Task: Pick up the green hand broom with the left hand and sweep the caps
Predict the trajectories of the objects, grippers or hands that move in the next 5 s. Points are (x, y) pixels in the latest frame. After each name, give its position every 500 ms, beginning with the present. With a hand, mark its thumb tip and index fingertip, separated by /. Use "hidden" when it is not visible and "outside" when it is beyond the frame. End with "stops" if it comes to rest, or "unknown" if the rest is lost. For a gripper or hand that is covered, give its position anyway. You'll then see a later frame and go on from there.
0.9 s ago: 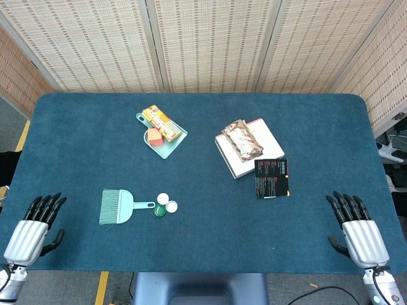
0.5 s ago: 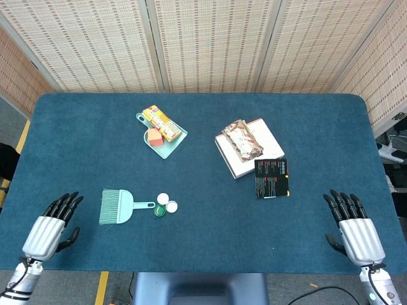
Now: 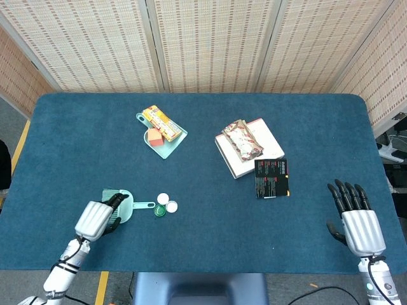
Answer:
green hand broom: (125, 207) (125, 207) (125, 207) (123, 209) (124, 204) (133, 201) (150, 203) (169, 207) (198, 212) (151, 203) (120, 202)
white bottle cap: (163, 199) (163, 199) (163, 199) (163, 199) (163, 199) (163, 199) (163, 199) hidden hidden hidden (198, 202)
white bottle cap: (172, 207) (172, 207) (172, 207) (172, 207) (172, 207) (172, 207) (172, 207) (178, 207) hidden hidden (197, 214)
green bottle cap: (160, 210) (160, 210) (160, 210) (160, 210) (160, 210) (160, 210) (160, 210) hidden hidden hidden (189, 224)
left robot hand: (120, 218)/(128, 196) (132, 216)/(140, 197) (139, 213)/(146, 197) (140, 211)/(145, 197) (138, 208)/(143, 192) (141, 199)/(142, 186) (157, 200)/(157, 187) (177, 206)/(178, 192) (207, 214)/(211, 200) (161, 208)/(165, 195) (131, 210)/(136, 192)
right robot hand: (328, 222)/(328, 184) (331, 222)/(332, 183) (333, 222)/(336, 182) (335, 222)/(338, 182) (335, 222)/(337, 182) (334, 222)/(337, 183) (336, 223)/(339, 183) (338, 222)/(342, 182) (342, 222)/(347, 181) (335, 223)/(338, 182) (329, 223)/(331, 184)

